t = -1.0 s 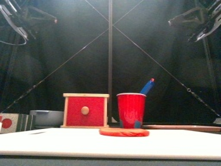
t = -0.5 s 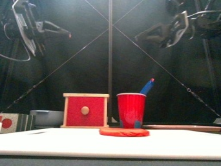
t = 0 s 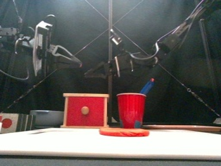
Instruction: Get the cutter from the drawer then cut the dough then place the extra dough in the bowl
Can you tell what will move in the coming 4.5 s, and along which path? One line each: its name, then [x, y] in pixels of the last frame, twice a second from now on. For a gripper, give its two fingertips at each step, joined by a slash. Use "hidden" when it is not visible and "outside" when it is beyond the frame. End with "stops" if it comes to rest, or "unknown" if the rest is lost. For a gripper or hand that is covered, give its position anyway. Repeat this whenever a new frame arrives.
robot's left gripper: [76, 61]/[76, 61] [78, 78]/[80, 74] [73, 91]/[84, 74] [72, 111]/[86, 95] [76, 113]/[89, 98] [78, 113]/[88, 102] [78, 113]/[88, 103] [77, 113]/[87, 102] [76, 112]/[86, 100] [73, 112]/[84, 99]
robot's right gripper: [90, 72]/[90, 72] [82, 93]/[82, 93] [82, 94]/[82, 94] [80, 93]/[80, 93] [80, 93]/[80, 93] [79, 93]/[79, 93] [79, 93]/[79, 93] [79, 94]/[79, 94] stops

